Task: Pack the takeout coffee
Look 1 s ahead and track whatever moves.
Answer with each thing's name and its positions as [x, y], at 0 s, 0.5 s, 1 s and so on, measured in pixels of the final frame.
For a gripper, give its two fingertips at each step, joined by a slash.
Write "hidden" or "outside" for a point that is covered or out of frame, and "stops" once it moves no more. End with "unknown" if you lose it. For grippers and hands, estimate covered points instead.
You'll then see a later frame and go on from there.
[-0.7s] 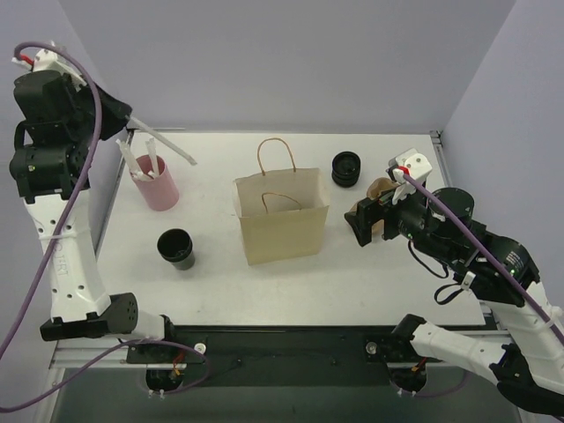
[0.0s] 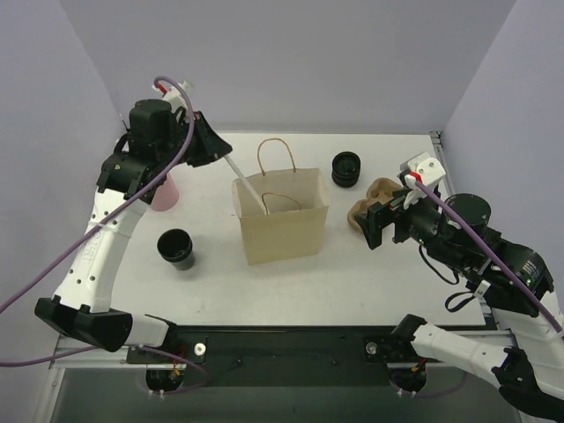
white wrapped straw: [247, 184] [284, 221] [285, 221]
robot's left gripper: [226, 148]/[230, 147] [218, 161]/[244, 159] [217, 195]/[242, 200]
robot's right gripper: [354, 214]/[389, 193] [345, 214]/[381, 205] [349, 217]/[383, 218]

